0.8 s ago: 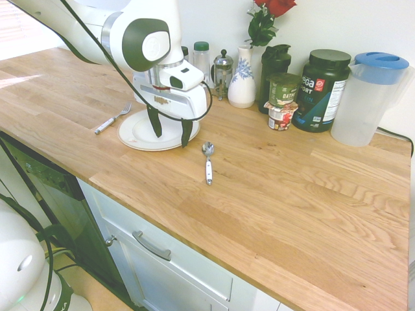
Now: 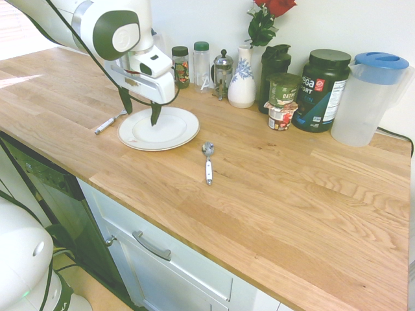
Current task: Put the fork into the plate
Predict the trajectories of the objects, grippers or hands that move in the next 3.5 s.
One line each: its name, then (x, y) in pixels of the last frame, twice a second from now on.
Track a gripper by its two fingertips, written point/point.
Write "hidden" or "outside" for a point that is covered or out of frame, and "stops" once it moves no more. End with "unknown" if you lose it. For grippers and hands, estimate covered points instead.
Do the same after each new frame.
white-handled fork: (113, 119) (113, 119) (113, 119) (113, 119) (113, 119) (115, 118) (140, 100) (153, 113)
gripper: (152, 122)/(131, 111) (116, 116)/(94, 107) (114, 119)/(93, 113) (113, 124)/(97, 120) (110, 125)/(102, 123) (110, 123)/(109, 123) (137, 102)/(136, 101) (146, 120)/(145, 119)

